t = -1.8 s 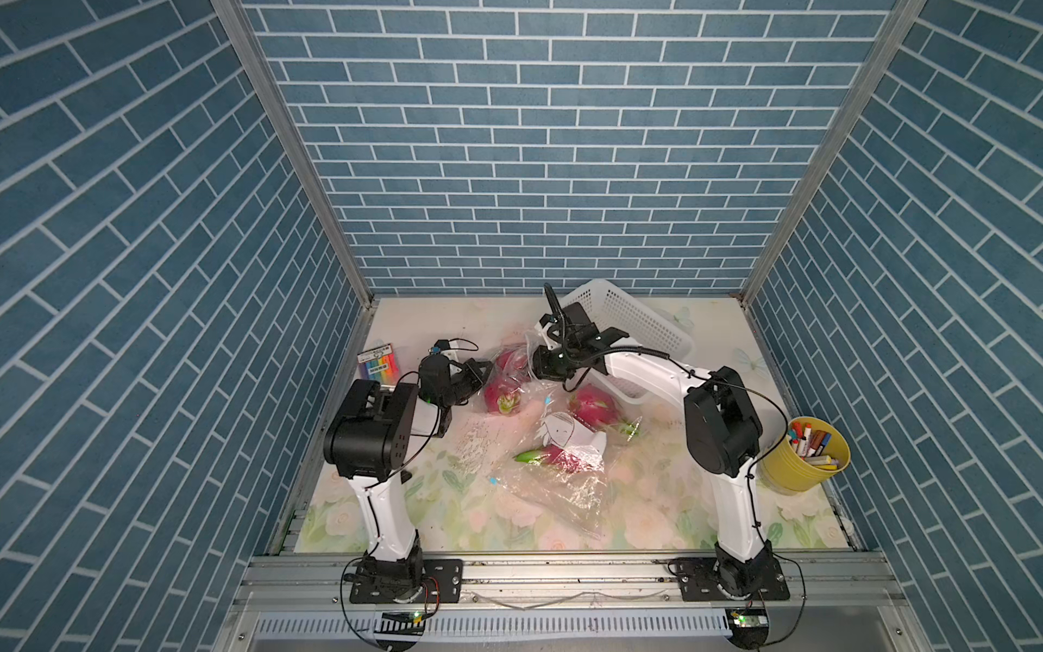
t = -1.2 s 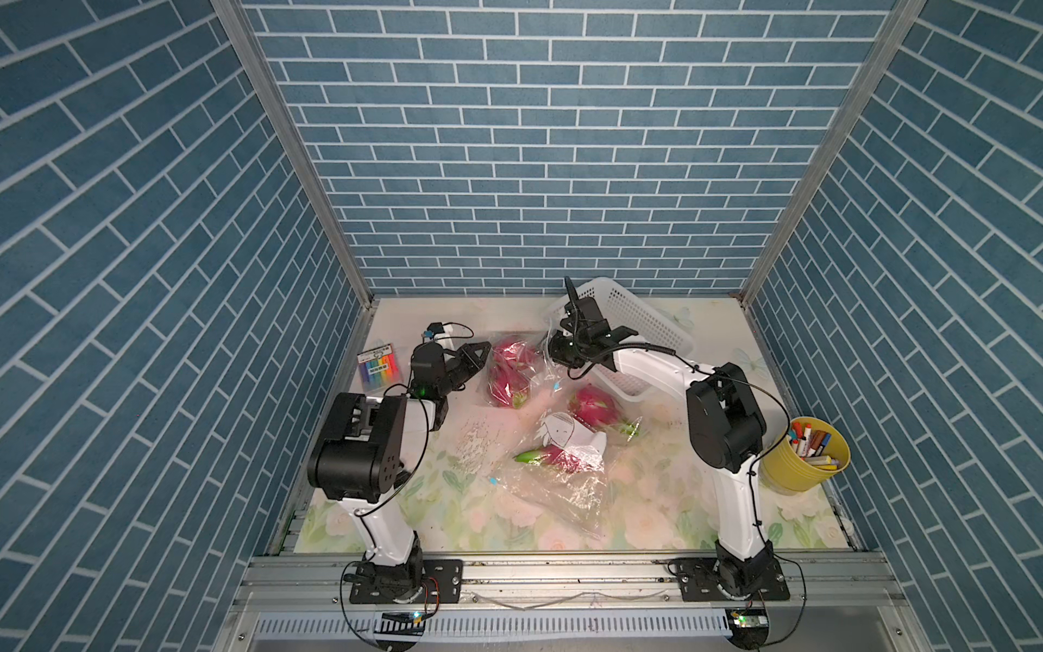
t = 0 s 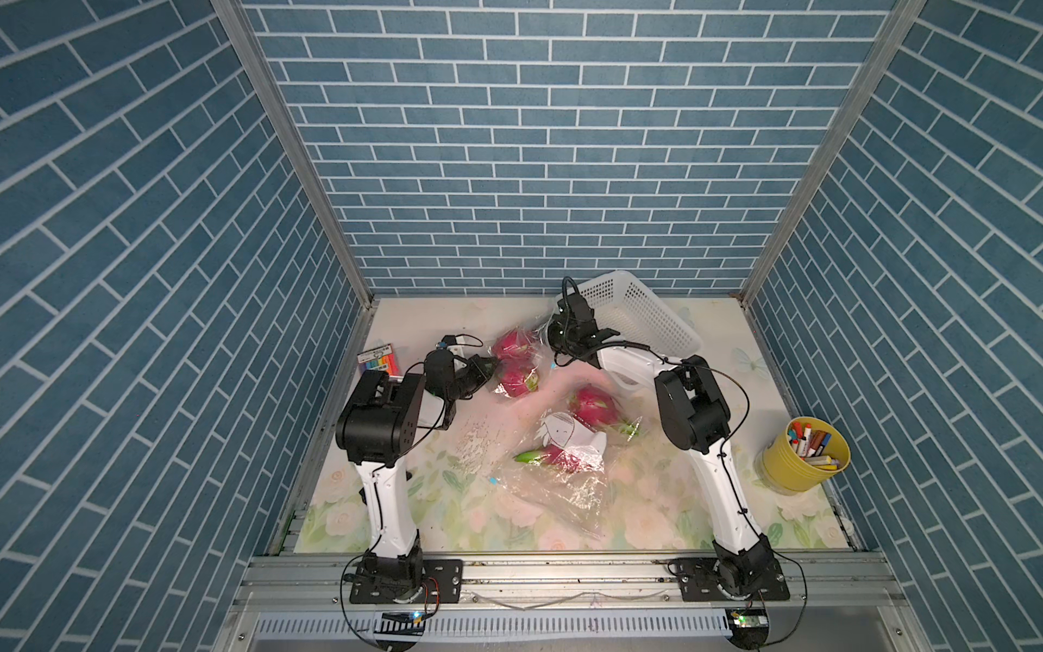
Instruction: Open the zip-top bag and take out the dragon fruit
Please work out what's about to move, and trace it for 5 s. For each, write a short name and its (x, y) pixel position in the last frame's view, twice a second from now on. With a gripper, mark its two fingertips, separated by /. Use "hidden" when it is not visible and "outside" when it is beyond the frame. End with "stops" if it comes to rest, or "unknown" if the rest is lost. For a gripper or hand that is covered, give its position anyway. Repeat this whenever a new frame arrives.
clear zip-top bag: (520, 360) (521, 359) (530, 370) (531, 370) (535, 373) (533, 375) (533, 368) (538, 359) stops
pink dragon fruit: (513, 346) (515, 344) (525, 357) (525, 355) (533, 357) (543, 359) (552, 357) (569, 346) (572, 333) (633, 330) (651, 341)
pink dragon fruit: (517, 378) (518, 377) (528, 391) (530, 391) (528, 398) (521, 396) stops
robot's right gripper: (533, 328)/(542, 334) (535, 330)/(536, 331) (543, 340)/(544, 340) (543, 336)/(544, 336) (552, 338)/(553, 338) (563, 342)/(564, 342) (573, 335)/(574, 335) (588, 323)/(589, 323) (593, 310)/(595, 310) (660, 289)/(661, 289) (672, 334)/(673, 335)

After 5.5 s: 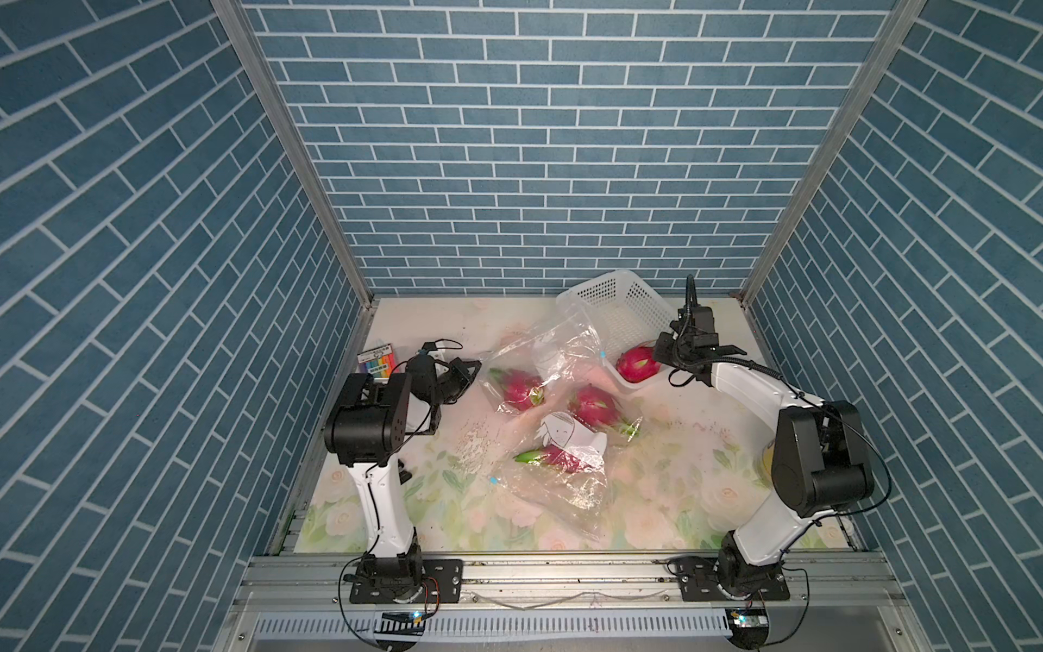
clear zip-top bag: (543, 362) (542, 357) (541, 356) (540, 357) (534, 358) (518, 350) (510, 349) (505, 347) (501, 346) (494, 349) (488, 349)
pink dragon fruit: (520, 390) (516, 380) (513, 377) (513, 377) (511, 377) (500, 365) (494, 364) (490, 364) (488, 361) (484, 358) (478, 358)
robot's left gripper: (479, 364)/(480, 363) (479, 344)/(480, 343) (470, 348)/(478, 338) (473, 389)/(481, 379) (486, 388)/(487, 386) (475, 368)/(475, 368) (457, 370)/(462, 364) (473, 371)/(481, 363) (470, 389)/(478, 380) (462, 387)/(469, 378) (446, 381)/(453, 371)
robot's right gripper: (661, 348)/(664, 349) (652, 329)/(669, 336) (617, 313)/(617, 313) (588, 332)/(588, 333) (558, 353)/(558, 353) (542, 353)/(542, 353) (532, 356)/(533, 356) (520, 357)/(522, 358) (512, 351)/(525, 353) (514, 359)/(524, 361) (501, 358)/(518, 358)

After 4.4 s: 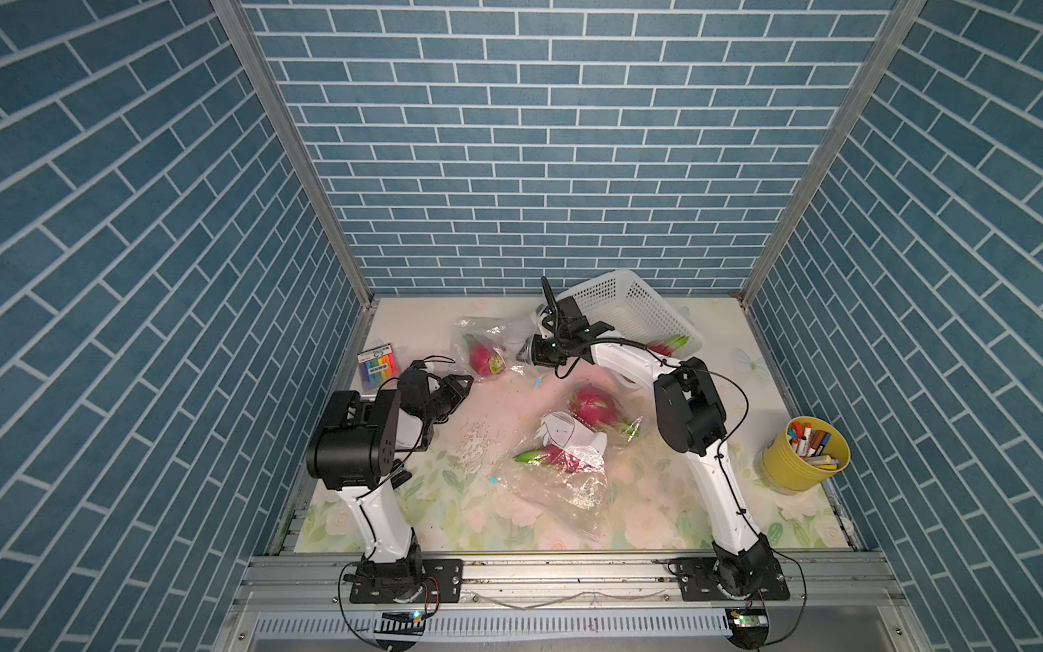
pink dragon fruit: (486, 359) (480, 358) (473, 357) (469, 355) (471, 350) (474, 346) (483, 344) (486, 343) (484, 342) (489, 338) (491, 336)
robot's left gripper: (465, 388)/(472, 379) (447, 384)/(454, 374) (447, 379)/(453, 371) (450, 378)/(451, 377) (432, 367)/(434, 365) (432, 354)/(439, 348) (454, 345)/(461, 339) (448, 322)/(456, 315) (458, 343)/(463, 336) (468, 345)/(472, 339) (473, 343)/(477, 338)
robot's right gripper: (515, 359)/(527, 360) (505, 365)/(521, 365) (495, 353)/(512, 352) (511, 362)/(511, 362) (542, 382)/(542, 382) (538, 376)/(538, 376) (522, 347)/(522, 347) (514, 338)/(514, 338) (510, 342)/(511, 342) (505, 339)/(507, 339) (492, 327)/(508, 329)

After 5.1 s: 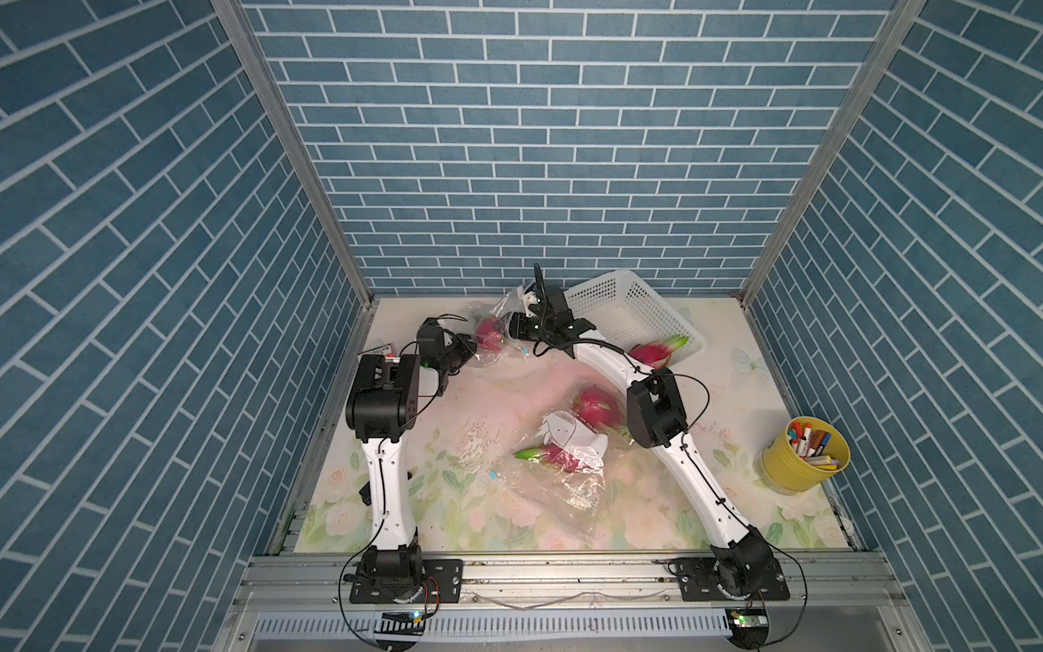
clear zip-top bag: (499, 329) (497, 331) (502, 331) (509, 329) (517, 327) (528, 324) (534, 321) (523, 313) (520, 315) (524, 312) (532, 308)
pink dragon fruit: (491, 336) (492, 336) (500, 336) (513, 334) (526, 332) (535, 333) (543, 334) (547, 335) (548, 336) (555, 334) (571, 335)
robot's left gripper: (473, 343)/(477, 339) (476, 343)/(481, 339) (487, 344)/(492, 339) (484, 353)/(491, 346) (462, 327)/(472, 316) (497, 332)/(505, 324) (501, 330)/(501, 330) (470, 308)/(470, 308) (465, 323)/(466, 323) (470, 313)/(470, 313) (465, 313)/(467, 312)
robot's right gripper: (491, 326)/(508, 329) (484, 332)/(505, 335) (486, 338)/(510, 340) (491, 343)/(513, 345) (507, 340)/(531, 339) (530, 337)/(553, 336) (534, 341)/(558, 339) (540, 341)/(564, 339) (540, 339)/(563, 339) (548, 336)/(573, 339) (562, 332)/(587, 341)

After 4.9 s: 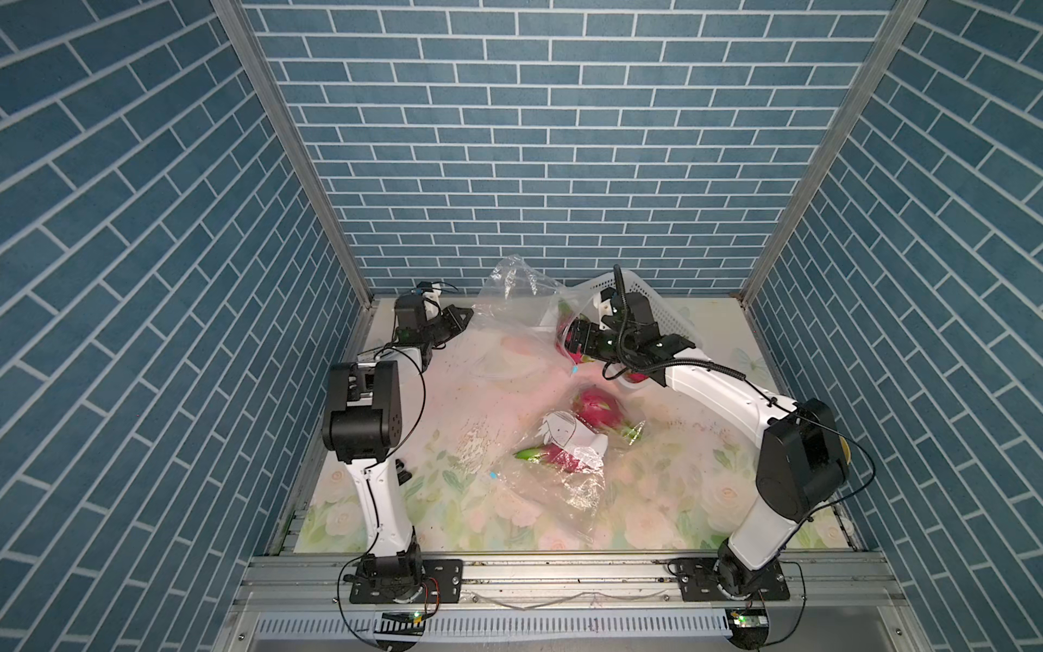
clear zip-top bag: (530, 308) (550, 304) (557, 303) (557, 302) (555, 302) (554, 297) (550, 299) (545, 307) (538, 314) (530, 321) (524, 332)
pink dragon fruit: (570, 336) (578, 330) (579, 327) (579, 325) (579, 324) (576, 328) (588, 327) (607, 323) (615, 329) (621, 337) (618, 339)
robot's left gripper: (468, 312)/(470, 311) (453, 323)/(459, 318) (523, 346)/(536, 343) (565, 355)/(587, 365) (568, 357)/(568, 357) (558, 350)/(559, 350) (542, 337)/(542, 337) (520, 342)/(521, 342) (503, 367)/(503, 367) (490, 363)/(491, 363) (480, 365)/(481, 365)
robot's right gripper: (560, 334)/(586, 342) (567, 323)/(592, 334) (563, 319)/(588, 331) (563, 316)/(587, 331) (562, 317)/(585, 333) (564, 317)/(586, 333) (564, 332)/(586, 349) (590, 320)/(614, 333) (612, 314)/(641, 324) (608, 331)/(636, 339) (604, 329)/(637, 339)

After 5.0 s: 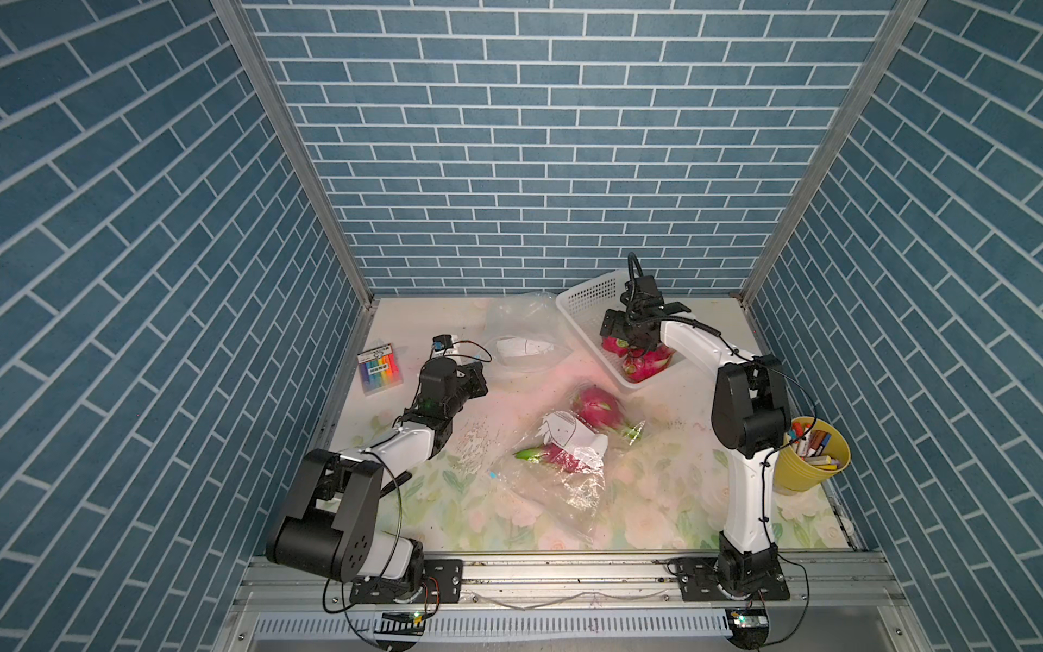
clear zip-top bag: (523, 333) (505, 333) (494, 329) (492, 331) (492, 331) (492, 331) (492, 331) (489, 328) (484, 318) stops
clear zip-top bag with white label: (567, 455) (567, 455) (567, 455) (567, 455) (566, 452) (564, 446) (565, 442) (569, 437) (544, 411) stops
pink dragon fruit: (601, 411) (601, 411) (601, 411) (601, 411) (595, 407) (550, 399) (535, 399) (548, 389) (543, 368) (536, 365) (535, 365)
pink dragon fruit with long green tip: (556, 458) (556, 458) (556, 458) (556, 458) (557, 455) (563, 449) (568, 447) (567, 441) (544, 419) (535, 416) (535, 417)
robot's left gripper: (480, 365)/(480, 365) (443, 361)/(443, 361) (419, 349)/(440, 336) (414, 365)/(436, 342) (450, 378)/(471, 360) (453, 396)/(476, 379) (492, 427)/(514, 415) (527, 405)/(529, 404) (515, 371)/(515, 371) (498, 372)/(512, 363) (497, 433)/(507, 428)
robot's right gripper: (604, 329)/(637, 339) (628, 321)/(665, 332) (655, 327)/(694, 342) (622, 396)/(658, 404) (600, 411)/(622, 418) (565, 382)/(571, 384) (549, 348)/(555, 350) (578, 378)/(585, 379) (587, 419)/(610, 419) (574, 417)/(597, 413) (570, 402)/(593, 394)

